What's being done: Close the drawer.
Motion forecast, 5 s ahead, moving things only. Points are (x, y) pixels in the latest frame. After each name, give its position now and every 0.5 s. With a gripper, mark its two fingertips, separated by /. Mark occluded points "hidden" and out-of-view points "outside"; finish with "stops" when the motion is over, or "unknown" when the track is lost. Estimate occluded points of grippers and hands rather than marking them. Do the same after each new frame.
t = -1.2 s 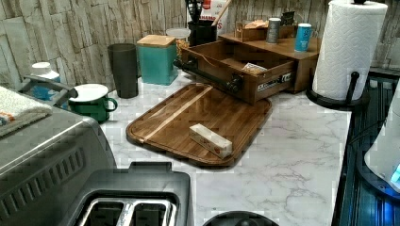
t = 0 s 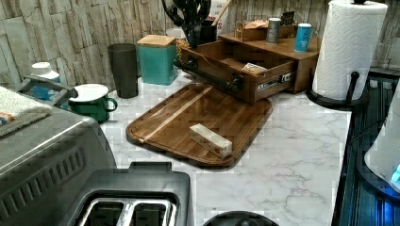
wooden drawer with black handle: (235, 69) (235, 69) (235, 69) (235, 69) (236, 68) (237, 68) (246, 65) (258, 61) (270, 57) stops
black robot gripper: (191, 47)/(195, 47) (190, 60)/(194, 60) (190, 73)/(193, 73) (189, 86)/(193, 85) (192, 86)/(196, 85) (196, 82)/(200, 82) (208, 77)/(212, 77) (223, 73)/(226, 73) (237, 68)/(241, 68) stops

